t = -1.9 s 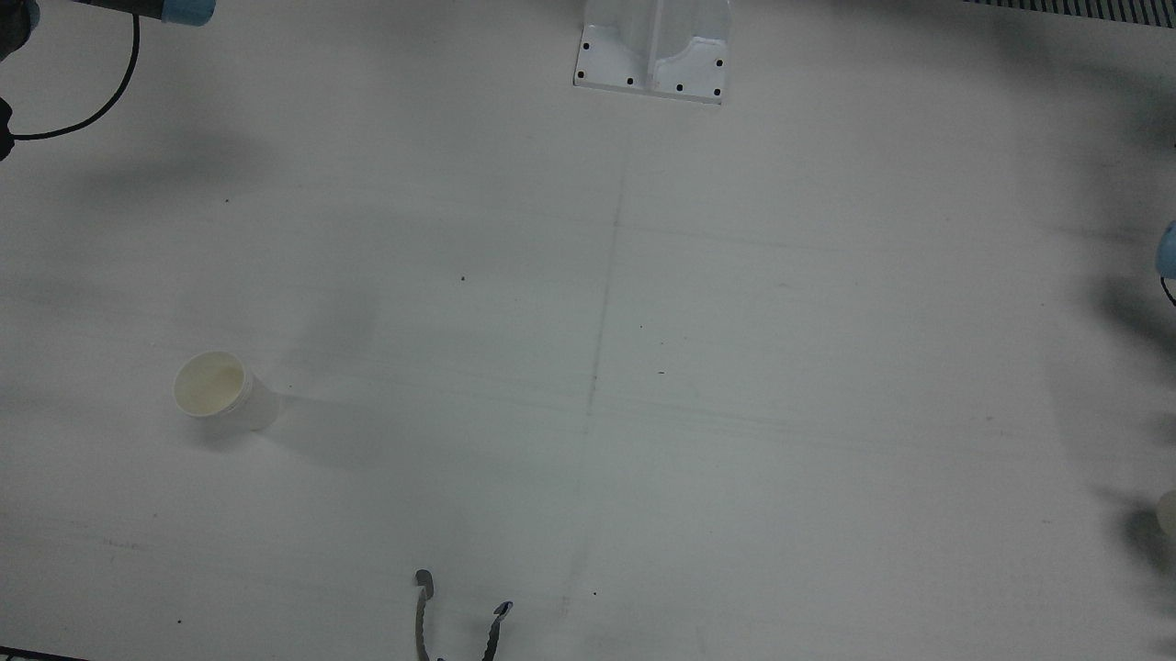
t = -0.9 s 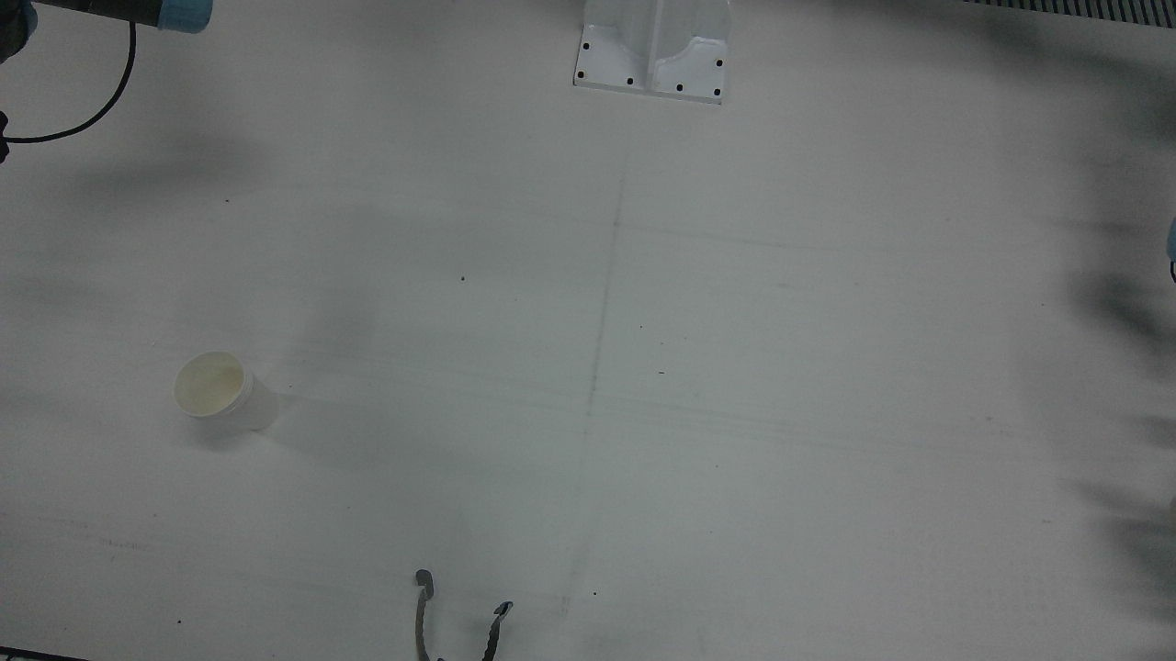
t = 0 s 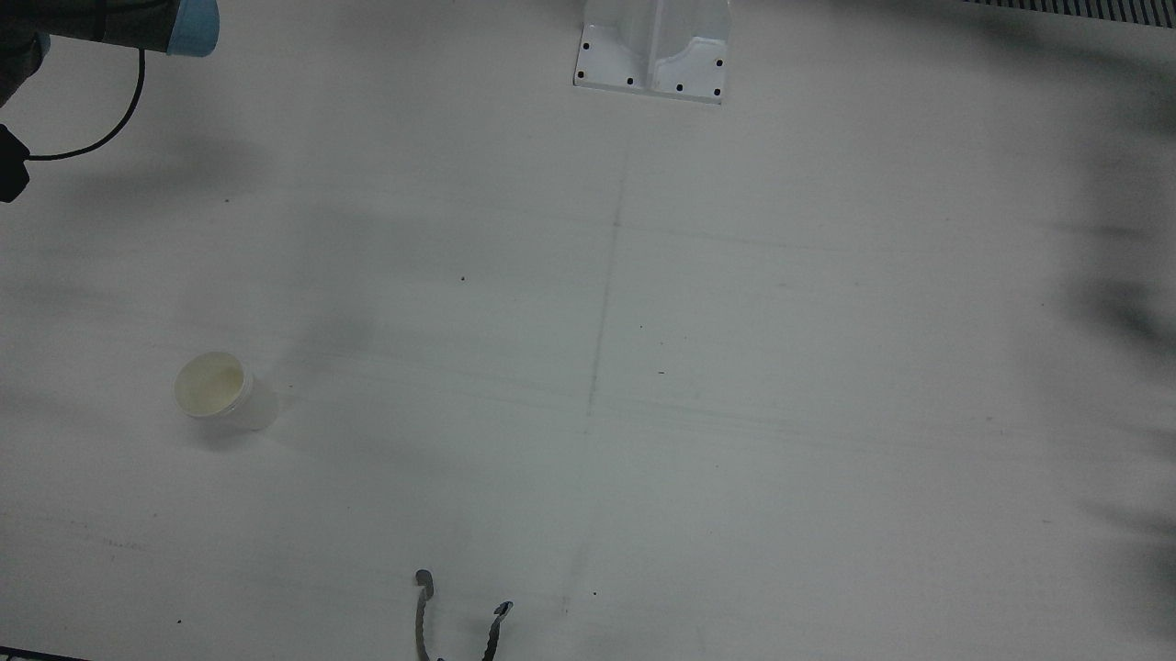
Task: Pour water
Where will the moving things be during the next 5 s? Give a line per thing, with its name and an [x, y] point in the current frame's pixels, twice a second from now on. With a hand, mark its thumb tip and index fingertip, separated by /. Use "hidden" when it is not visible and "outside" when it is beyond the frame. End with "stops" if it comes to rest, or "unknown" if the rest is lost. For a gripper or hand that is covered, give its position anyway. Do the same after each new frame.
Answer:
left robot hand: outside outside outside [168, 342]/[57, 454] [209, 342]/[102, 454] [249, 342]/[147, 455] [239, 339]/[148, 446] [222, 337]/[143, 435] [223, 337]/[147, 431] [229, 339]/[154, 429] [230, 342]/[159, 428]

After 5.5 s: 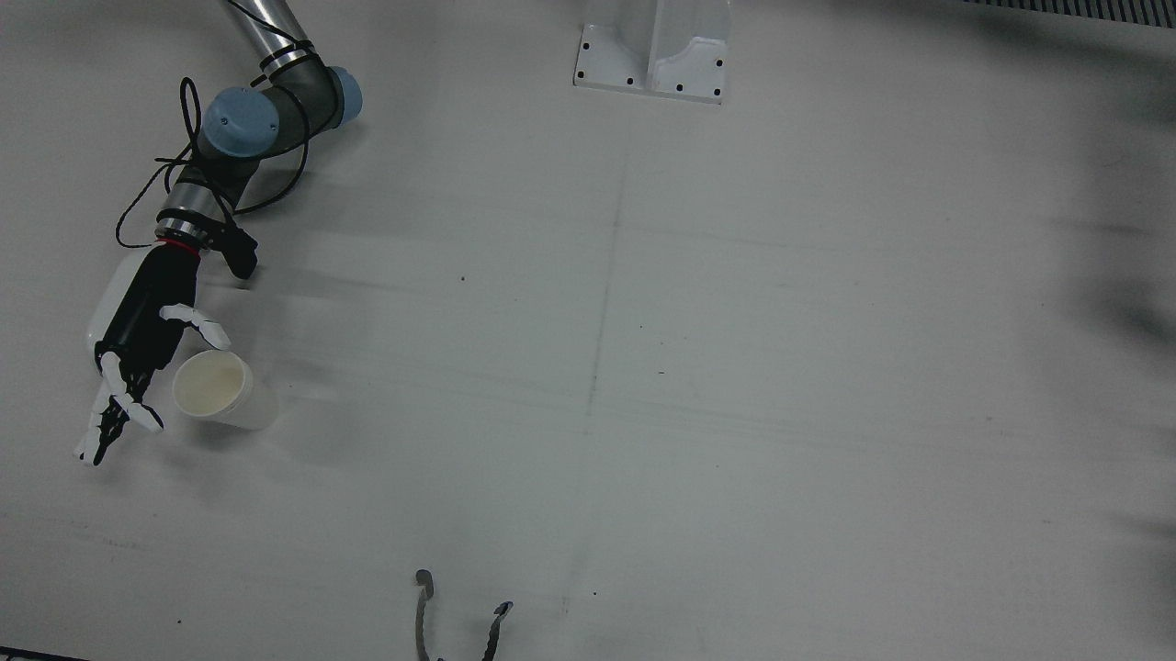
left robot hand: [228, 347]/[160, 428] [236, 355]/[172, 442] [248, 359]/[188, 442] [261, 363]/[204, 442] [262, 368]/[212, 437] [262, 373]/[220, 432] [249, 377]/[213, 430] [229, 381]/[197, 430] [215, 384]/[186, 431] [214, 384]/[182, 434] [213, 384]/[178, 437]

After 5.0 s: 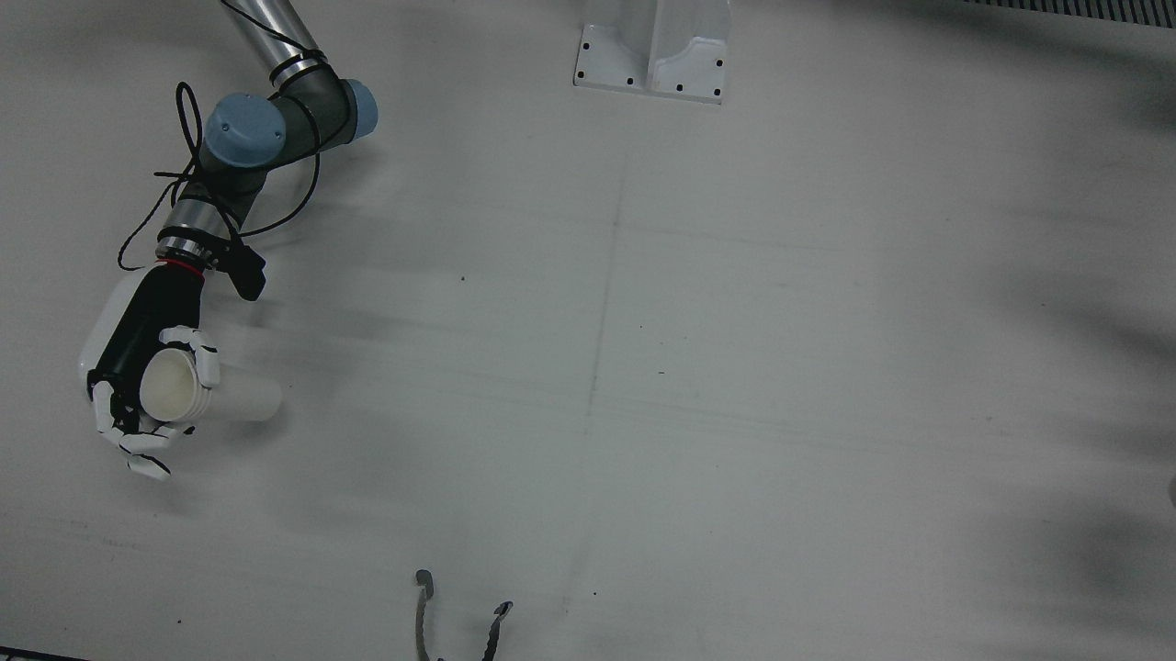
stack of white paper cups: [208, 389] [198, 367] [188, 345] [238, 265] [296, 196] [363, 169] [420, 147] [436, 148] [443, 143] [372, 88] [269, 44]
beige paper cup: [1174, 492] [1021, 429] [868, 366] [752, 314] [666, 271] [649, 251] [631, 231] [606, 209] [586, 191] [605, 208] [718, 293]
left robot hand: [213, 384]/[178, 437] [216, 359]/[164, 429] [218, 335]/[150, 421] [292, 251]/[230, 325] [366, 176]/[316, 235] [427, 134]/[393, 181] [478, 100]/[462, 139] [487, 98]/[496, 145] [490, 88]/[514, 142] [428, 19]/[399, 57] outside
right robot hand: outside outside [880, 316]/[810, 354] [777, 276]/[704, 308] [691, 239]/[616, 266] [673, 222]/[600, 244] [653, 203]/[581, 221] [626, 182]/[556, 199] [605, 165]/[535, 180] [625, 181]/[552, 199] [721, 247]/[664, 297]

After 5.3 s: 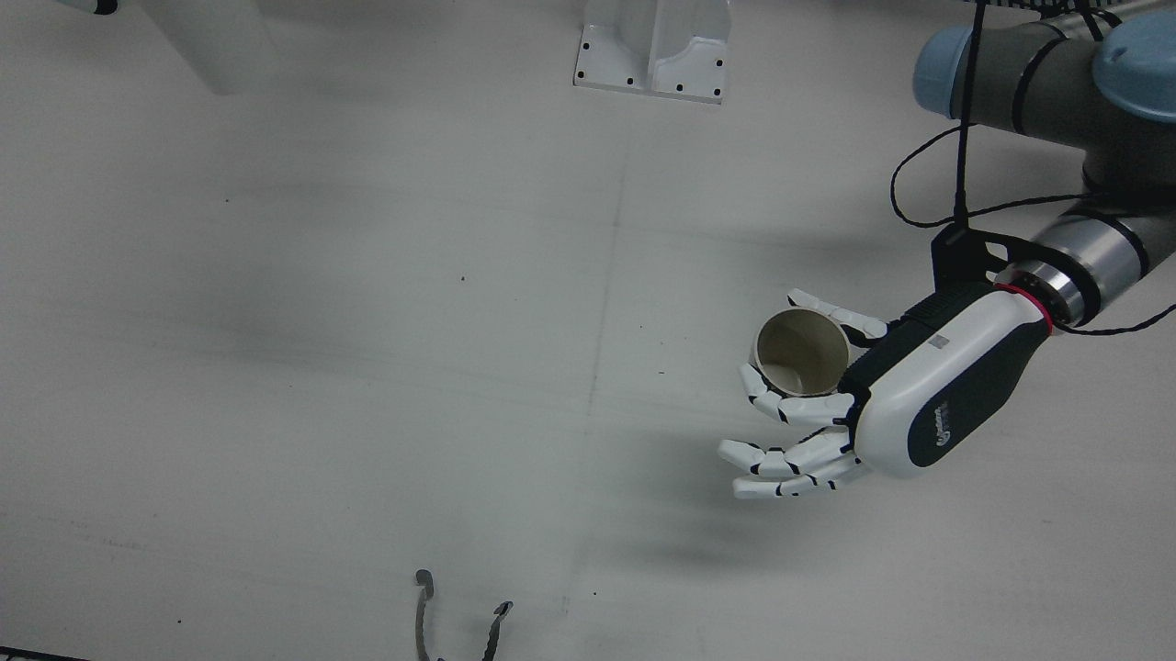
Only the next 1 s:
stack of white paper cups: [197, 15] [162, 112] [132, 195]
beige paper cup: [799, 354] [982, 452] [1139, 536]
right robot hand: [790, 296]/[746, 367] [954, 388]/[948, 476] [1095, 468]/[1121, 569]

